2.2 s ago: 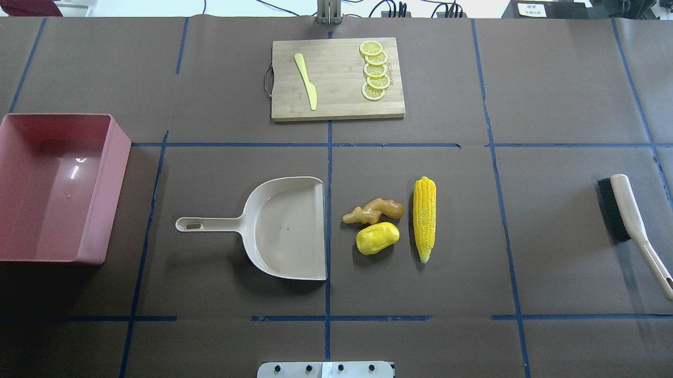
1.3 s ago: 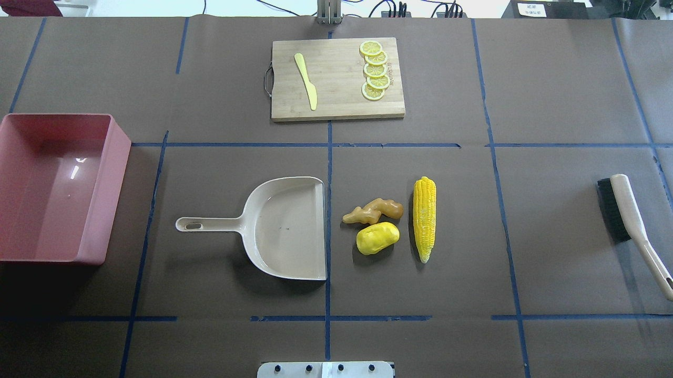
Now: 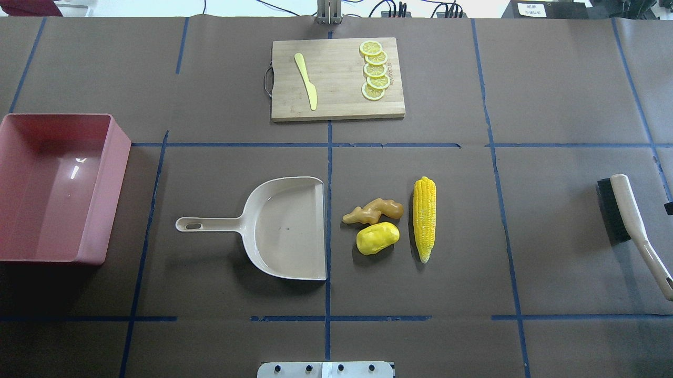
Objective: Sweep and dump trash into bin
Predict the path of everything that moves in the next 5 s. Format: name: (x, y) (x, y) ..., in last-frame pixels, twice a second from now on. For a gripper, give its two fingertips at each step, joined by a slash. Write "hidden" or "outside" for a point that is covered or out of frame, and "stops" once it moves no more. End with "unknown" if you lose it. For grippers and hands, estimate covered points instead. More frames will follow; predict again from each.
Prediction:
hand brush with black bristles: (632, 226) (632, 226) (632, 226) (632, 226) (630, 226) (628, 225) (625, 222) (623, 219) stops
robot's left gripper: outside outside outside outside outside outside outside outside (40, 87)/(59, 121) (143, 126)/(152, 164) (193, 177)/(196, 217)
robot's right gripper: (657, 209)/outside (628, 234)/(668, 231) (623, 249)/(662, 246) (622, 255)/(657, 252) (623, 260)/(646, 257) (625, 260)/(636, 258) (619, 255)/(630, 253) stops

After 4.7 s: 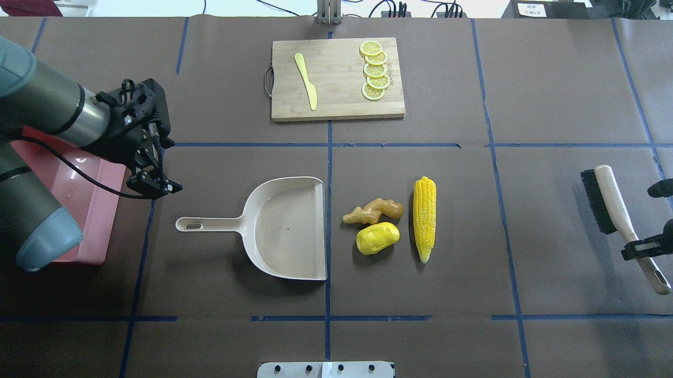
beige dustpan: (271, 228) (271, 228) (271, 228) (271, 228) (271, 227) (269, 223) (266, 218) (264, 213) (268, 215) stops
hand brush with black bristles: (620, 217) (620, 217) (620, 217) (620, 217) (620, 217) (617, 216) (614, 215) (610, 214) (581, 220) (539, 225) (498, 222)
robot's left gripper: (171, 150)/(178, 190) (203, 193)/(205, 234) (212, 208)/(213, 248) (220, 219)/(220, 257) (227, 224)/(228, 256) (228, 231)/(228, 244) (227, 220)/(226, 232) (221, 210)/(220, 223) (224, 213)/(223, 226) stops
robot's right gripper: (616, 252)/(626, 251) (616, 253)/(627, 251) (616, 252)/(626, 251) (616, 253)/(627, 251) (616, 253)/(627, 251) (616, 253)/(627, 251) (614, 252)/(624, 250) (606, 249)/(616, 247) (580, 255)/(590, 253) (535, 261)/(545, 261) (492, 255)/(503, 254)

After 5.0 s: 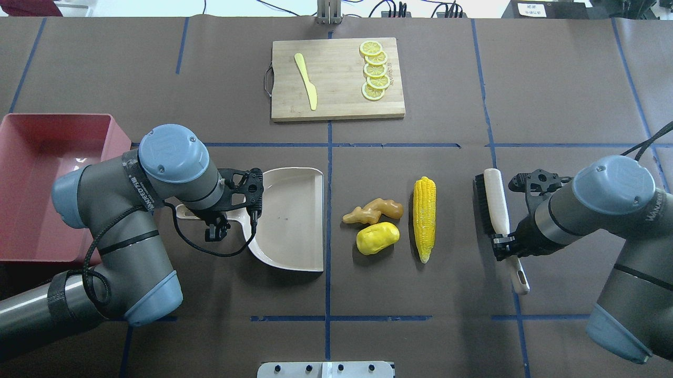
hand brush with black bristles: (497, 222) (453, 234) (416, 237) (393, 240) (373, 244) (353, 244) (339, 245) (332, 249) (326, 250) stops
yellow corn cob: (425, 218) (420, 219) (393, 220) (372, 220) (352, 222) (334, 222) (324, 222) (313, 220) (306, 219) stops
brown ginger root: (373, 211) (370, 212) (351, 215) (333, 215) (316, 215) (303, 214) (295, 212) (283, 210) (276, 208) stops
yellow oval potato: (377, 238) (375, 239) (362, 241) (348, 242) (328, 245) (310, 247) (298, 246) (291, 245) (285, 244) stops
robot's right gripper: (492, 255)/(503, 254) (448, 268)/(459, 268) (407, 271)/(419, 271) (383, 273)/(394, 273) (361, 280)/(372, 281) (341, 279)/(353, 280) (326, 280)/(338, 281) (320, 285)/(332, 285) (318, 287)/(329, 287) (308, 285)/(320, 286) (315, 284)/(327, 285)

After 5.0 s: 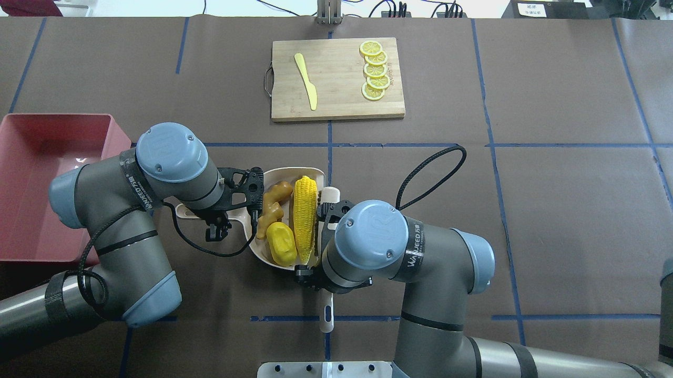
beige dustpan: (270, 217) (271, 218) (273, 218) (281, 202) (266, 175) (223, 144) (134, 139) (50, 141) (8, 144) (0, 143) (2, 154)
hand brush with black bristles: (325, 248) (356, 236) (383, 227) (401, 225) (406, 230) (403, 233) stops
yellow corn cob: (305, 218) (309, 219) (311, 218) (317, 200) (299, 172) (249, 142) (163, 139) (83, 143) (39, 146) (20, 145) (17, 156)
brown ginger root: (273, 208) (272, 209) (274, 208) (279, 195) (261, 172) (217, 143) (135, 134) (56, 137) (16, 140) hidden hidden
yellow oval potato: (282, 244) (285, 244) (288, 243) (298, 227) (281, 202) (234, 172) (139, 169) (52, 172) (9, 175) (0, 174) hidden
robot's left gripper: (227, 215)/(226, 228) (227, 216)/(226, 229) (228, 216)/(228, 229) (237, 210)/(237, 223) (224, 188)/(227, 201) (175, 166)/(177, 178) (93, 157)/(91, 170) (11, 157)/(8, 171) outside outside outside
robot's right gripper: (315, 284)/(327, 285) (343, 273)/(356, 274) (371, 261)/(383, 262) (396, 256)/(407, 256) (400, 266)/(412, 266) (399, 268)/(410, 267) stops

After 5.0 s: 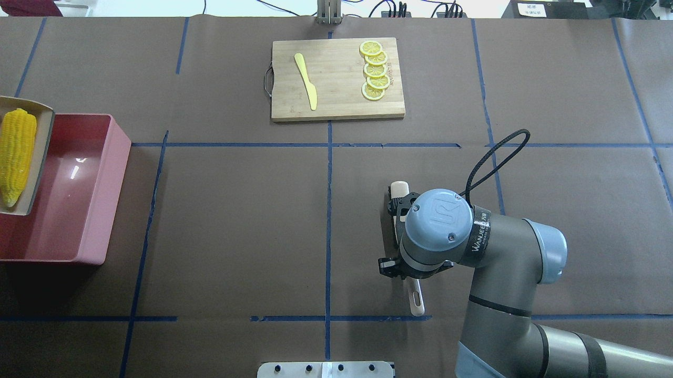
beige dustpan: (2, 154) (4, 149) (3, 142) (3, 139) (2, 137) (2, 134) (72, 155) (141, 175) (208, 203) (240, 219) (262, 225)
yellow corn cob: (17, 156) (87, 181) (95, 181) stops
robot's left gripper: outside outside outside outside outside outside outside (91, 169)/(89, 183) (160, 201)/(158, 214) (196, 216)/(195, 229) (218, 224)/(217, 237)

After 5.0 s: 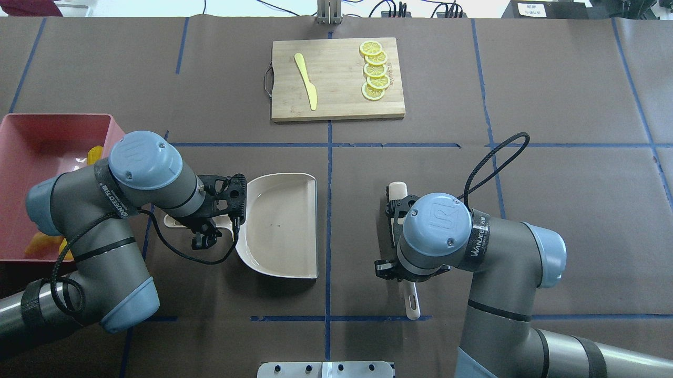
beige dustpan: (262, 225) (266, 226) (270, 228) stops
hand brush with black bristles: (400, 240) (400, 240) (400, 240) (400, 240) (400, 239) (401, 237) (402, 236) (402, 235) (402, 233) (406, 222) (410, 214)
robot's left gripper: (218, 224)/(217, 237) (227, 229)/(227, 242) (231, 225)/(229, 244) (230, 206)/(228, 246) (213, 191)/(212, 234) (159, 153)/(174, 193) (57, 142)/(91, 169) outside outside outside outside
robot's right gripper: (396, 275)/(407, 274) (396, 275)/(407, 274) (396, 275)/(407, 274) (396, 275)/(407, 274) (397, 274)/(408, 273) (397, 273)/(409, 272) (397, 271)/(409, 270) (398, 270)/(409, 269) (398, 268)/(409, 267) (397, 263)/(409, 262) (413, 241)/(425, 240)

